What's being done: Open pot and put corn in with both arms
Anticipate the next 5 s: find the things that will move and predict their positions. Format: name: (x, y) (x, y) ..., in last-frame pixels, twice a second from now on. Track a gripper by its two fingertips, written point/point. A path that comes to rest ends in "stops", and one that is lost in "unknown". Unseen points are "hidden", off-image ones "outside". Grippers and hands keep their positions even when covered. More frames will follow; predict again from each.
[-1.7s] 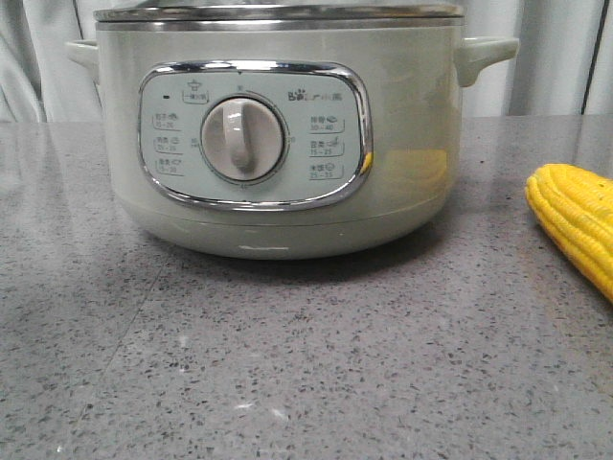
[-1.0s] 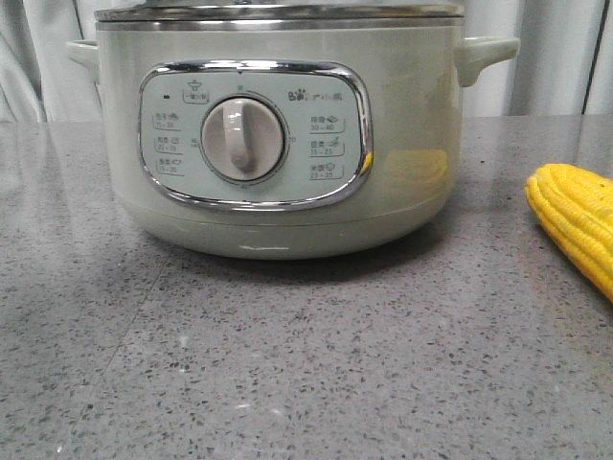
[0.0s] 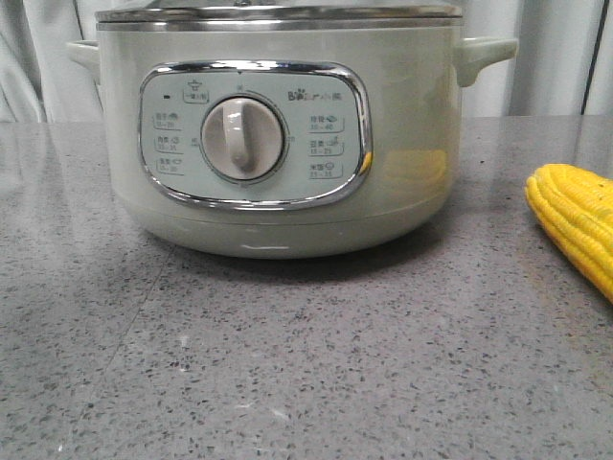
glass pot lid: (279, 11) (276, 7) (274, 4) hidden hidden hidden (12, 106) (24, 145) (36, 185) (43, 210) (43, 211)

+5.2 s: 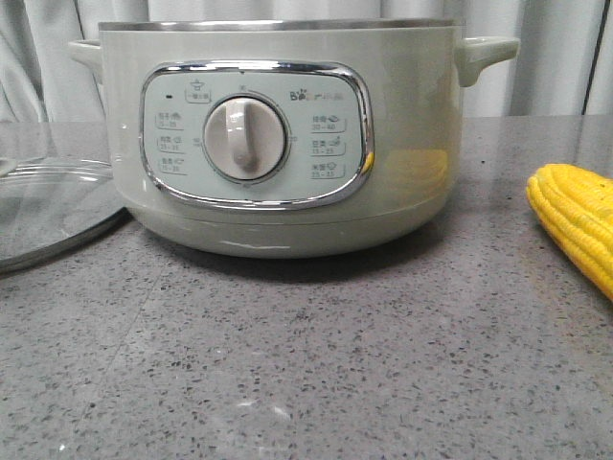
yellow corn cob: (583, 224) (575, 222) (599, 40) hidden hidden hidden hidden hidden hidden hidden hidden
right gripper: outside (576, 237)/(609, 217) outside outside (355, 12)/(370, 1) outside outside outside outside outside outside

